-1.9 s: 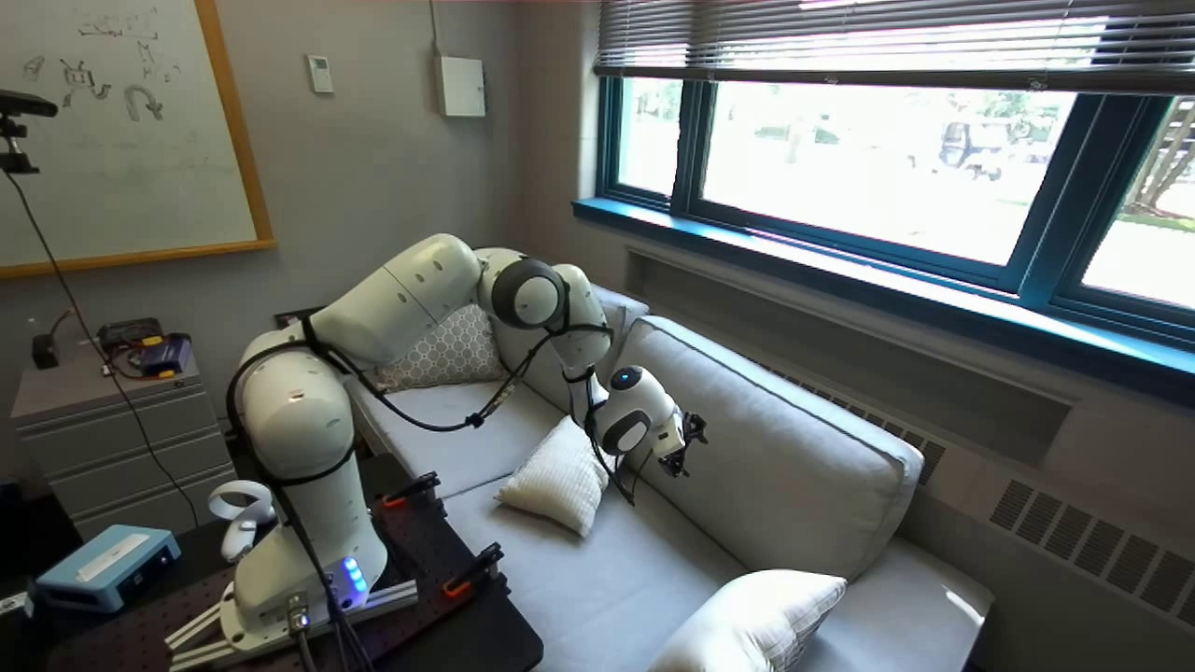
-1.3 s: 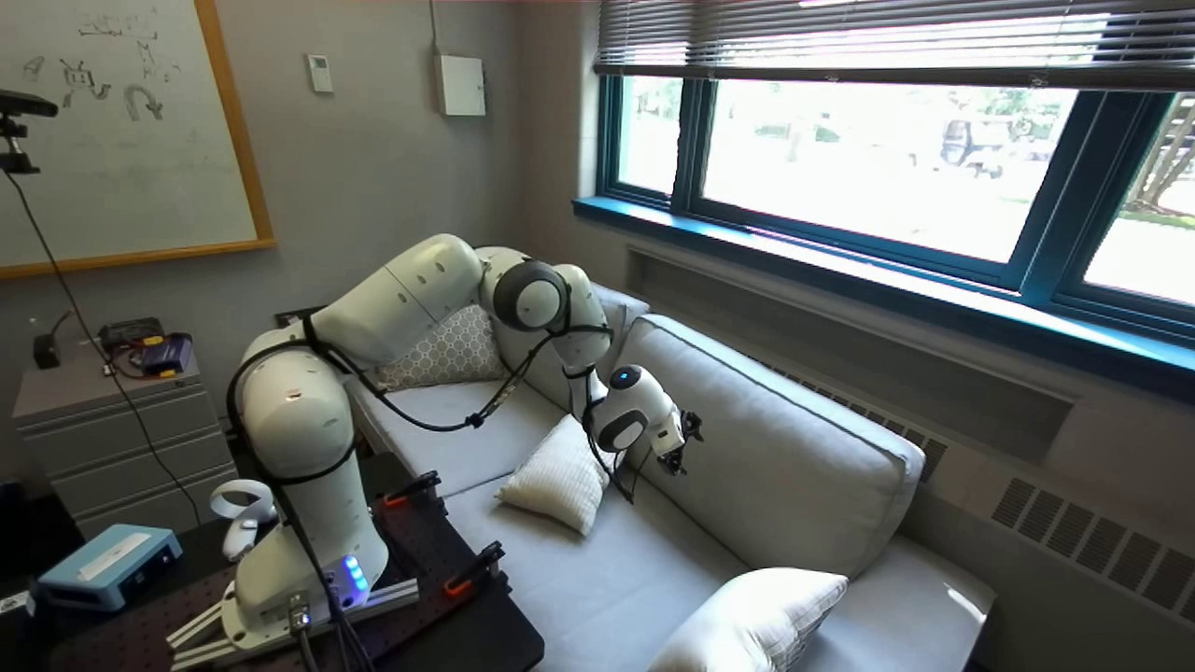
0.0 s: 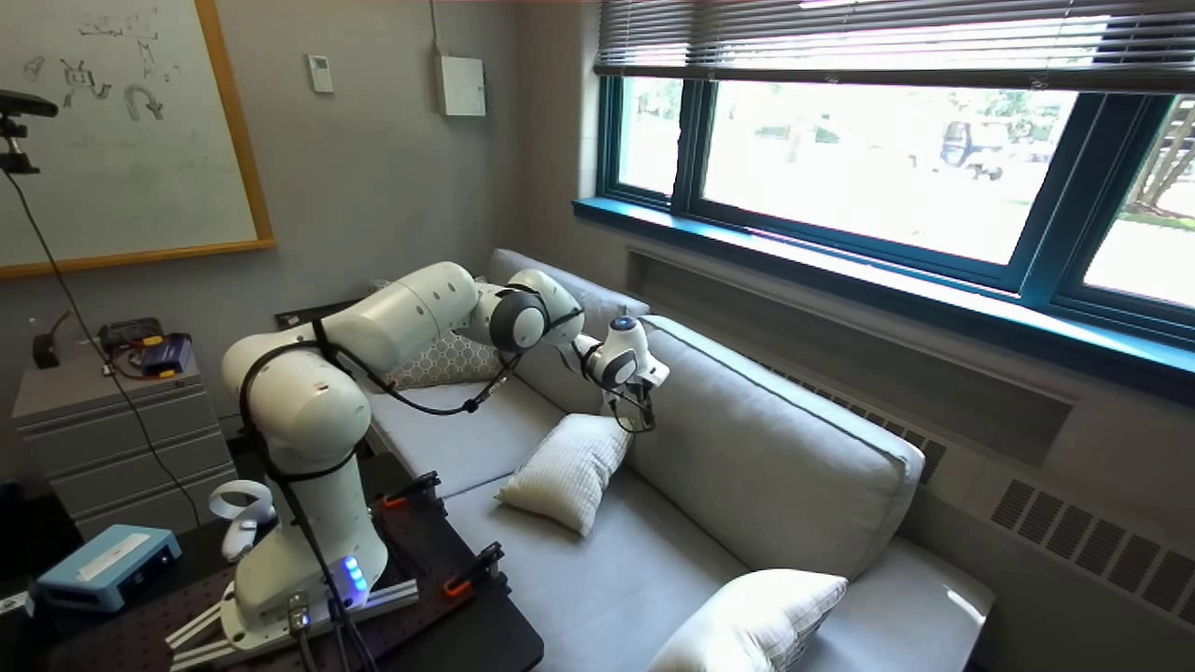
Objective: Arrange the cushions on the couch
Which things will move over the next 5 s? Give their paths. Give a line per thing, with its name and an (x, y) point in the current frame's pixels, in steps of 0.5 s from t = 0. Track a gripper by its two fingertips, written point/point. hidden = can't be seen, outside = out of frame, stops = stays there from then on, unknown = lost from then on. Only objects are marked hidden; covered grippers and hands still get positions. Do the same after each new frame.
gripper: (650, 420)/(644, 398) (642, 428)/(634, 407) (628, 450)/(612, 433) (628, 450)/(609, 433) (625, 455)/(607, 438) (610, 473)/(591, 455) (611, 479)/(591, 458) (605, 479)/(584, 457) (594, 478)/(573, 457) (587, 475)/(573, 462) (581, 467)/(579, 465)

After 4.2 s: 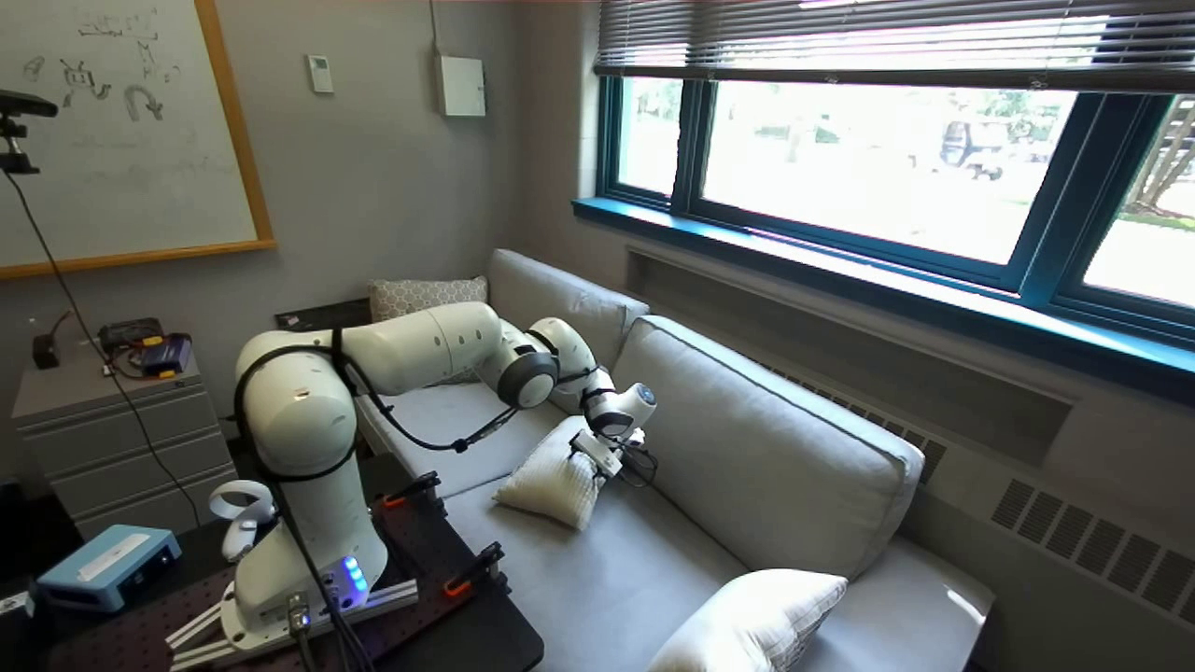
small cream ribbed cushion: (562, 470) (562, 469) (562, 467) (563, 467) (565, 468) (572, 473) (587, 507) (577, 543) (579, 588) (608, 555) (641, 511)
gripper: (591, 477)/(571, 457) (584, 472)/(575, 463) (582, 465)/(580, 464) (588, 453)/(587, 452) (587, 459)/(586, 458) (582, 474)/(582, 473) (567, 501)/(567, 499) (552, 506)/(553, 504) (569, 521)/(571, 520) (602, 471)/(603, 470) (636, 432)/(637, 431)

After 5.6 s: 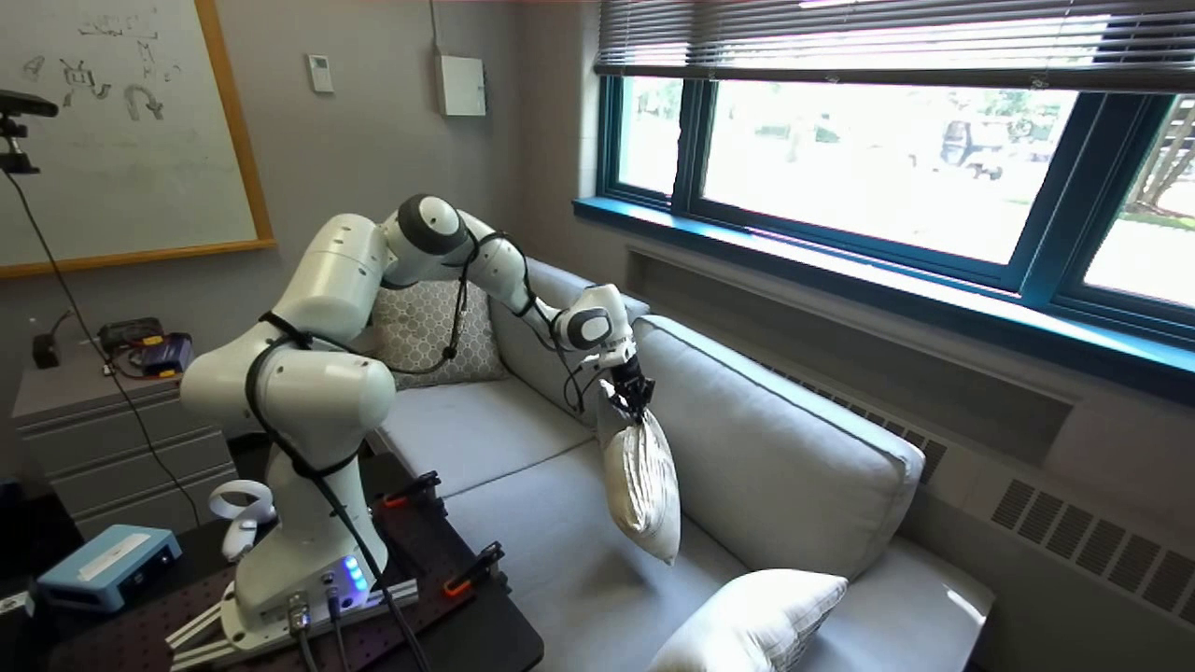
small cream ribbed cushion: (640, 474) (631, 435) (625, 431) (635, 448) (605, 445) (572, 467) (560, 494) (549, 501) (560, 504) (589, 519) (592, 554)
gripper: (642, 420)/(643, 419) (627, 392)/(628, 391) (628, 391)/(629, 390) (637, 406)/(639, 405) (610, 404)/(611, 403) (574, 426)/(576, 425) (559, 473)/(561, 473) (550, 493)/(552, 494) (554, 474)/(556, 475) (592, 455)/(593, 456) (582, 518)/(583, 520)

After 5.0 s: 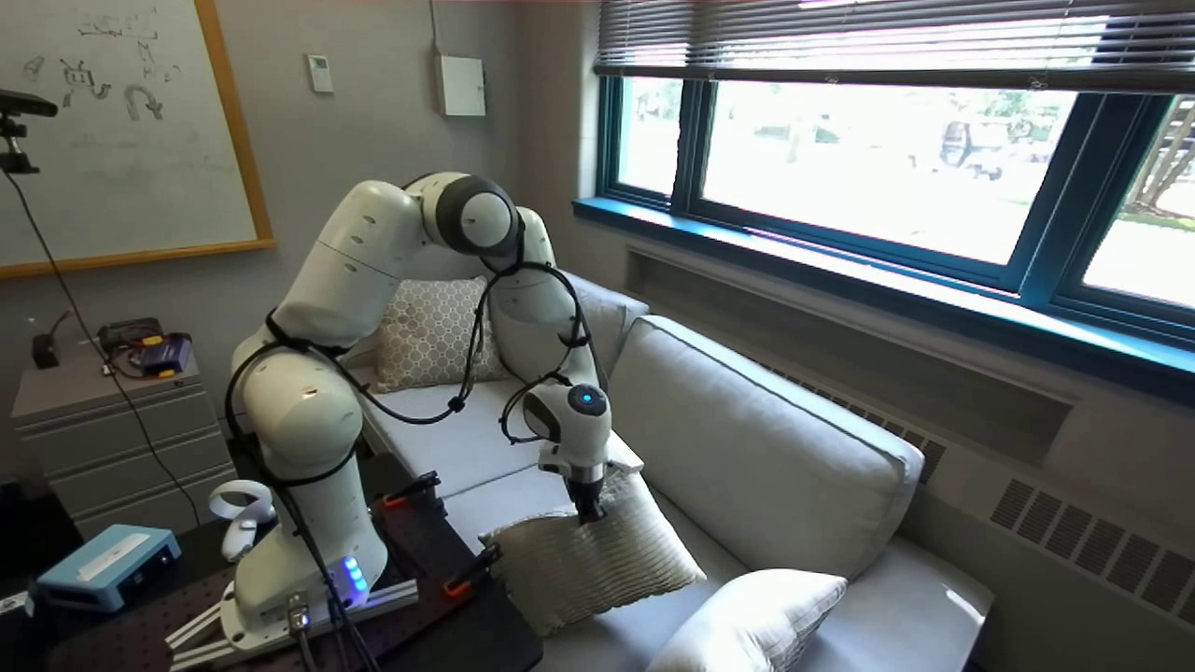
small cream ribbed cushion: (592, 554) (594, 530) (648, 495) (636, 485) (624, 476) (629, 495) (625, 508) (627, 520) (661, 560) (629, 564) (614, 565)
gripper: (582, 518)/(583, 520) (610, 472)/(612, 473) (638, 444)/(640, 445) (634, 442)/(636, 442) (632, 436)/(634, 436) (630, 454)/(632, 454) (630, 470)/(632, 471) (633, 487)/(635, 488) (674, 518)/(676, 520) (706, 519)/(706, 519) (713, 496)/(730, 502)

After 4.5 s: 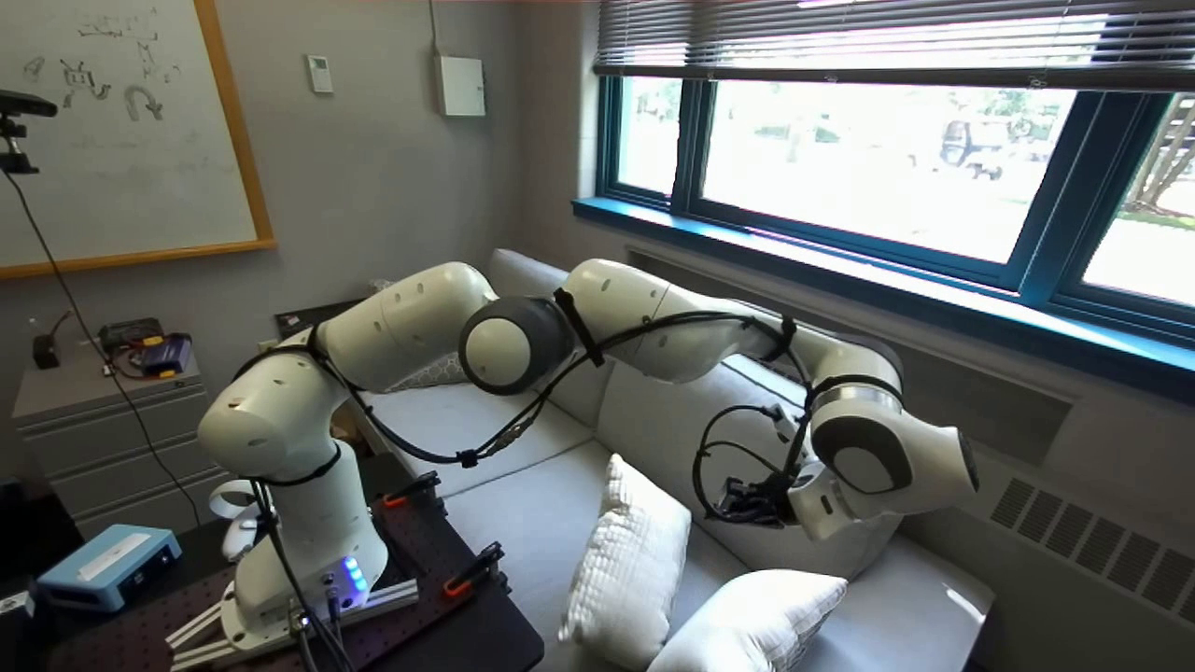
small cream ribbed cushion: (627, 564) (613, 565) (599, 566) stops
gripper: (707, 517)/(707, 517) (714, 496)/(731, 503) (713, 476)/(739, 484) (716, 481)/(741, 489) (696, 477)/(718, 485) (646, 457)/(662, 471) (616, 436)/(625, 454) (611, 432)/(621, 452) (619, 434)/(638, 452) (616, 462)/(640, 482) (617, 467)/(642, 489)

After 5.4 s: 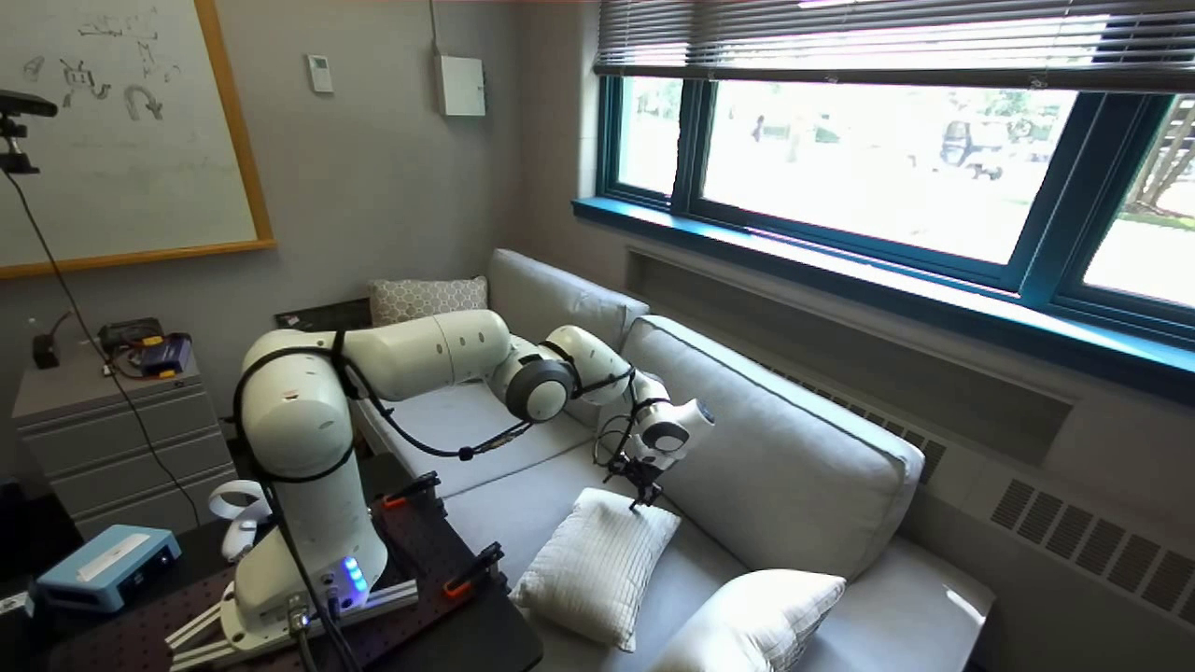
small cream ribbed cushion: (597, 566) (596, 570) (598, 573) (603, 574) (613, 577) (628, 582) (644, 588) (650, 592) (636, 578) stops
gripper: (605, 483)/(629, 506) (592, 511)/(614, 537) (597, 524)/(607, 539) (610, 528)/(610, 528) (652, 544)/(652, 544) (705, 571)/(705, 571) (708, 573)/(708, 573) (709, 571)/(710, 572) (720, 577)/(724, 581) (715, 552)/(736, 572) (695, 513)/(725, 537)

